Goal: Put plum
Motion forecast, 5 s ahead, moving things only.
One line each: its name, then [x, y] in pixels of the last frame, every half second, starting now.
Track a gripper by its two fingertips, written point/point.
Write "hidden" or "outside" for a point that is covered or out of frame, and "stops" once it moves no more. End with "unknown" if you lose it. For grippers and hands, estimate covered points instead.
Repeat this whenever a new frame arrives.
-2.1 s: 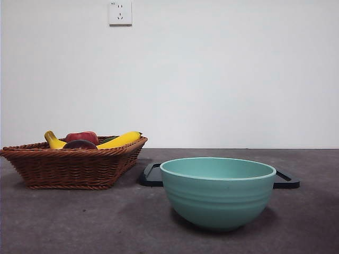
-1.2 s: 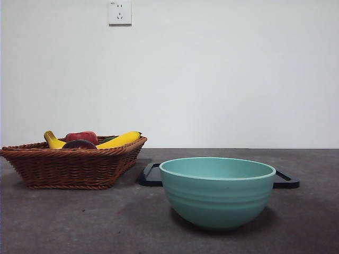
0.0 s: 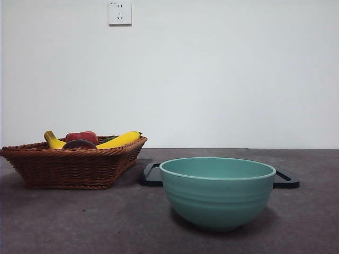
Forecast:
dark red plum: [80, 156] [80, 156] [80, 156] [80, 156] [80, 156] [80, 156] [80, 156] [84, 121] [144, 65] [211, 141] [207, 182]
left black gripper: outside outside outside outside [47, 106]/[87, 95] [60, 149]/[98, 142] [64, 157]/[98, 153] [67, 121]/[100, 116] [124, 70]/[159, 55] [189, 138]/[232, 134] [189, 179]/[233, 179]

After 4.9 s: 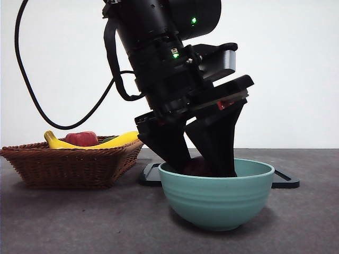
dark red plum: [207, 182] [209, 184] [213, 185] [213, 185] [213, 185] [213, 185] [213, 185] [209, 178] [198, 146] [207, 130] [208, 154]
teal ribbed bowl: [217, 194] [214, 193] [217, 194] [217, 194] [217, 194] [217, 194] [217, 194] [213, 187] [201, 153] [209, 135] [209, 159]
left black gripper: [190, 179]/[232, 179] [188, 160]/[234, 158] [162, 65]/[200, 45] [67, 26]/[92, 0] [41, 48]/[60, 0] [43, 46]/[61, 0] stops
right black gripper: outside outside outside outside outside [310, 39]/[330, 59] [254, 139]/[286, 152] [238, 174]/[259, 176] [228, 143]/[235, 144] [232, 130]/[236, 131] [243, 130]/[251, 129]

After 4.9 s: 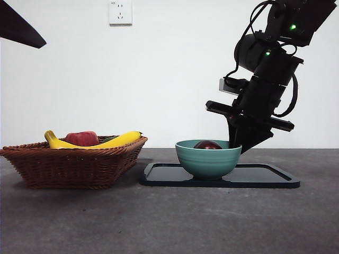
dark red plum: [208, 154] [207, 155] [207, 155] [207, 155] [207, 155] [207, 155] [207, 155] [207, 155] [207, 155] [206, 155] [208, 131]
left black gripper: [43, 46]/[61, 0] [45, 44]/[63, 0] [47, 43]/[65, 0] [47, 43]/[65, 0] [56, 44]/[75, 1] [113, 45]/[141, 9] [162, 69]/[197, 42] [187, 121]/[221, 108] [190, 147]/[224, 141] [193, 153]/[224, 150] [196, 130]/[224, 127]
right black gripper: [231, 155]/[236, 156] [271, 66]/[289, 60] [305, 11]/[327, 15] [319, 14]/[335, 39] stops

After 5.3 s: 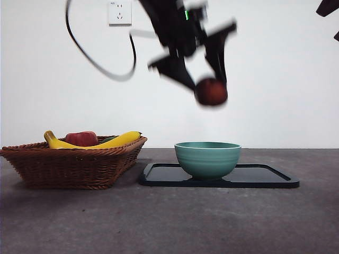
dark red plum: [211, 92] [128, 13] [87, 70] [78, 135] [81, 154] [83, 155] stops
left black gripper: [197, 91]/[225, 86] [114, 13]/[143, 11] [73, 68]/[103, 67] [66, 131]/[95, 130] [70, 150]/[99, 151] [70, 145]/[102, 144] [68, 102]/[98, 89] [53, 52]/[80, 15] [40, 51]/[66, 6] stops
right black gripper: [319, 14]/[335, 39] [320, 17]/[336, 40] [320, 17]/[337, 40] [321, 19]/[338, 41] [322, 20]/[338, 41] [322, 20]/[338, 41] [321, 20]/[338, 41] [321, 20]/[338, 41] [317, 19]/[335, 41] [287, 23]/[310, 47] [243, 82]/[271, 94]

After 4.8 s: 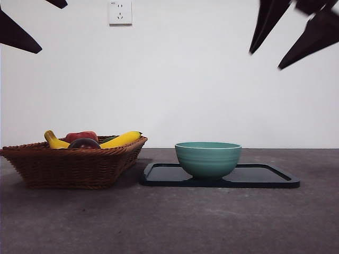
teal ribbed bowl: [208, 160] [208, 160] [208, 160] [212, 141] [226, 66] [222, 132] [217, 185] [215, 192] stops
left black gripper: [40, 51]/[66, 6] [40, 51]/[66, 6] [39, 52]/[65, 6] [39, 52]/[65, 7] [39, 52]/[65, 7] [39, 52]/[65, 7] [39, 52]/[65, 7] [39, 52]/[65, 7] [39, 52]/[65, 7] [38, 52]/[64, 7] [45, 39]/[56, 22]
right black gripper: [251, 53]/[280, 68] [229, 130]/[256, 137] [228, 150]/[241, 152] [238, 132]/[243, 133] [256, 58]/[263, 60] [251, 118]/[259, 119] [246, 168]/[253, 169] [236, 134]/[256, 137] [260, 50]/[283, 67] [284, 8]/[306, 34] [295, 12]/[305, 24]

